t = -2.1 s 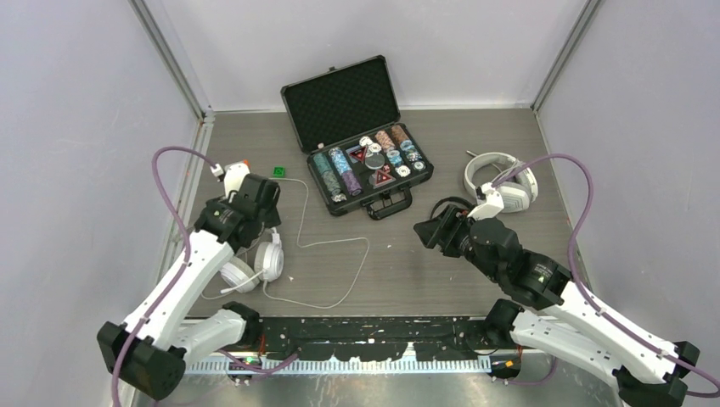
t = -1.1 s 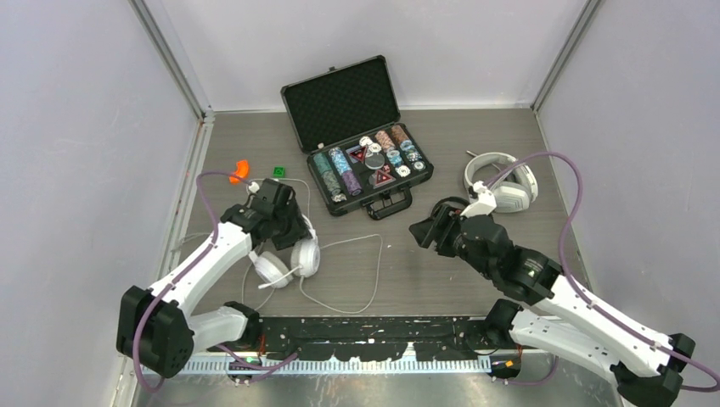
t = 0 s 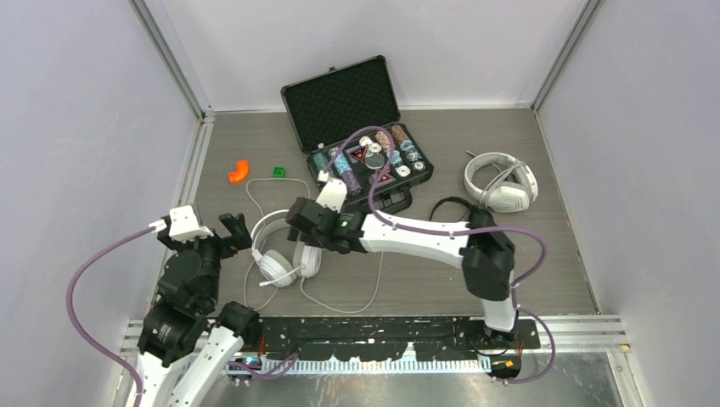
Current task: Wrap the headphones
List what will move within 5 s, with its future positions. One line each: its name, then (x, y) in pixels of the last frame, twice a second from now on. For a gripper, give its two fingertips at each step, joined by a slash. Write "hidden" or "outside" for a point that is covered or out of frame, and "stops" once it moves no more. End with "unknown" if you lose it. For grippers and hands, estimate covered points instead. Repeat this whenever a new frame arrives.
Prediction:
white headset with microphone and cable: (286, 250) (293, 249) (302, 248) (311, 247) (320, 247) (322, 246) (327, 242) (325, 235) (326, 211) (336, 199) (341, 201)
robot's left gripper: (203, 221)/(241, 212) (196, 221)/(235, 212) (200, 220)/(239, 211) (239, 209)/(276, 210) (269, 213)/(301, 218) (286, 221)/(305, 226) (296, 222)/(296, 222) (289, 210)/(290, 210) (279, 182)/(280, 182) (288, 176)/(289, 176) (299, 177)/(300, 177)
robot's right gripper: (294, 233)/(321, 237) (299, 246)/(322, 246) (315, 249)/(328, 248) (338, 237)/(352, 234) (352, 237)/(366, 234) (353, 234)/(367, 231) (357, 234)/(371, 231) (363, 226)/(391, 220) (375, 250)/(393, 231) (367, 253)/(382, 227) (371, 264)/(379, 242)

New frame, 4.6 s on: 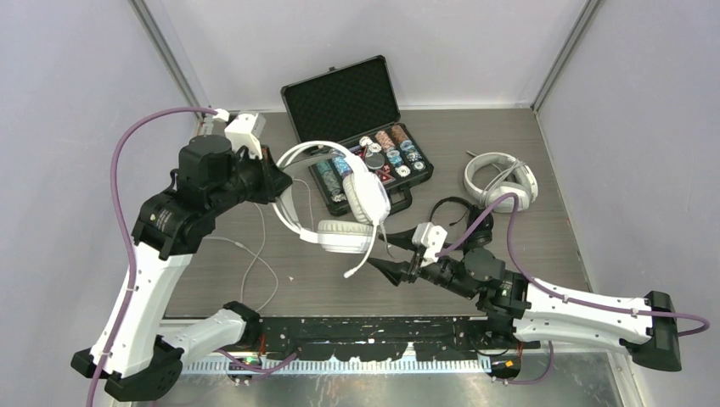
white headset with microphone and cable: (336, 199) (343, 201) (349, 192) (344, 215) (346, 248) (343, 266) (341, 266) (349, 261) (356, 256) (361, 247) (363, 239)
robot's left gripper: (289, 178)/(290, 178) (302, 176)/(302, 177) (309, 167)/(309, 167) (332, 182)/(332, 182) (337, 209)/(337, 209) (327, 222)/(327, 222) (317, 208)/(317, 209) (327, 205)/(328, 206) (336, 213)/(337, 214) (337, 213)/(338, 214) (343, 206)/(343, 206)
robot's right gripper: (367, 258)/(377, 236) (369, 267)/(376, 245) (360, 268)/(360, 266) (352, 250)/(352, 249) (357, 226)/(357, 225) (369, 233)/(369, 233) (377, 254)/(378, 254) (386, 262)/(386, 262) (387, 242)/(388, 241) (376, 238)/(379, 233) (372, 245)/(377, 238)

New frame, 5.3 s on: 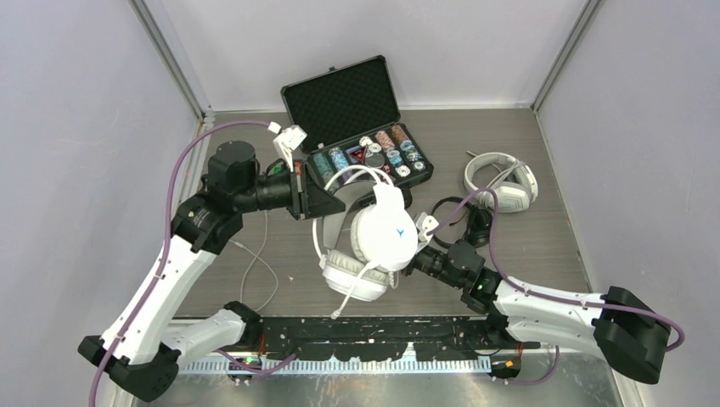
white headset with microphone and cable: (363, 235) (337, 284) (333, 277) (322, 257) (318, 246) (321, 237) (326, 210) (330, 183) (332, 164) (333, 154) (334, 150)
robot's left gripper: (344, 205)/(345, 206) (341, 230)/(341, 230) (323, 226)/(324, 227) (303, 213)/(304, 214) (289, 205)/(290, 206) (287, 204)/(287, 204) (279, 194)/(280, 194) (278, 179)/(279, 179) (288, 175)/(289, 174) (288, 167)/(289, 167) (291, 166)/(291, 165)
robot's right gripper: (377, 244)/(377, 244) (385, 216)/(385, 216) (380, 216)/(380, 216) (366, 234)/(366, 234) (352, 236)/(352, 236) (327, 233)/(330, 232) (316, 242)/(319, 241) (312, 248)/(315, 246) (320, 238)/(323, 234) (325, 236)/(328, 231) (324, 239)/(333, 226)

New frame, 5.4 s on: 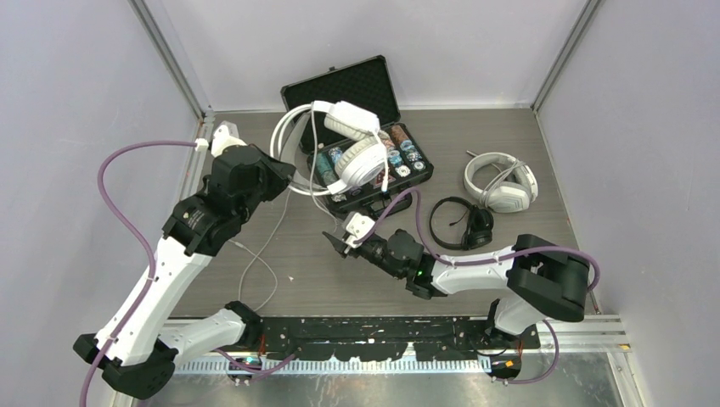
white headset with microphone and cable: (334, 147) (334, 149) (338, 153) (349, 167) (361, 183) (363, 208) (352, 236) (338, 245) (329, 250) (344, 235) (338, 178)
robot's left gripper: (291, 167)/(291, 167) (292, 170)/(293, 169) (291, 166)/(291, 165) (306, 174)/(307, 174) (328, 186)/(328, 186) (329, 191)/(330, 191) (335, 203)/(336, 203) (326, 198)/(326, 199) (327, 193)/(327, 194) (322, 187)/(322, 188) (288, 168)/(289, 168)
robot's right gripper: (323, 232)/(335, 215) (323, 216)/(323, 216) (340, 214)/(340, 214) (355, 199)/(355, 198) (365, 192)/(366, 191) (367, 192)/(368, 191) (364, 219)/(365, 219) (364, 249)/(365, 249) (365, 255)/(365, 255) (377, 238)/(377, 237) (391, 220)/(392, 219)

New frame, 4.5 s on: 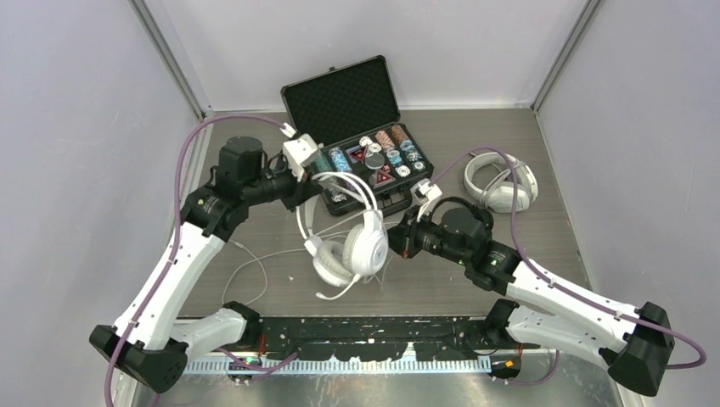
white headset with microphone and cable: (345, 234) (338, 173) (351, 189) (349, 218) (344, 236) (333, 233) (323, 226) (322, 222) (323, 219) (324, 217) (324, 212)
robot's left gripper: (321, 186)/(321, 187) (286, 168)/(287, 168) (305, 175)/(306, 175) (322, 182)/(322, 182) (320, 192)/(320, 193) (316, 178)/(316, 179) (306, 173)/(307, 174) (290, 176)/(291, 176) (284, 186)/(285, 187) (278, 192)/(279, 192) (278, 192)/(279, 193)
robot's right gripper: (380, 235)/(380, 235) (391, 219)/(391, 219) (388, 211)/(389, 211) (388, 200)/(389, 199) (382, 233)/(382, 233) (372, 224)/(373, 225) (361, 216)/(361, 216) (353, 204)/(353, 205) (330, 207)/(330, 207) (321, 206)/(321, 207) (331, 196)/(332, 196)

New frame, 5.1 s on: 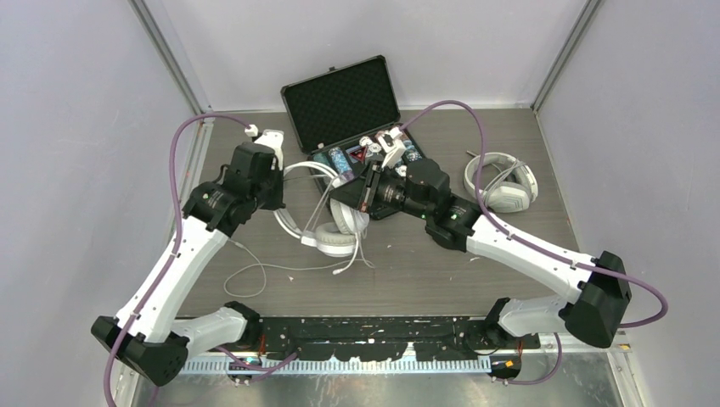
white headset with microphone and cable: (324, 211) (327, 189) (333, 169) (337, 157) (340, 148) (343, 145) (346, 142) (349, 126) (347, 101) stops
robot's left gripper: (278, 193)/(279, 193) (281, 187)/(282, 187) (292, 178)/(293, 178) (298, 173)/(299, 173) (302, 169)/(303, 168) (307, 169)/(307, 168) (309, 164)/(309, 163) (313, 149)/(314, 148) (321, 128)/(321, 128) stops
robot's right gripper: (330, 196)/(331, 196) (323, 201)/(325, 200) (324, 209)/(328, 207) (331, 225)/(337, 216) (334, 226)/(341, 214) (329, 225)/(338, 211) (338, 211)/(338, 210) (351, 215)/(351, 215) (348, 223)/(349, 223) (326, 237)/(327, 237) (325, 231)/(325, 231)

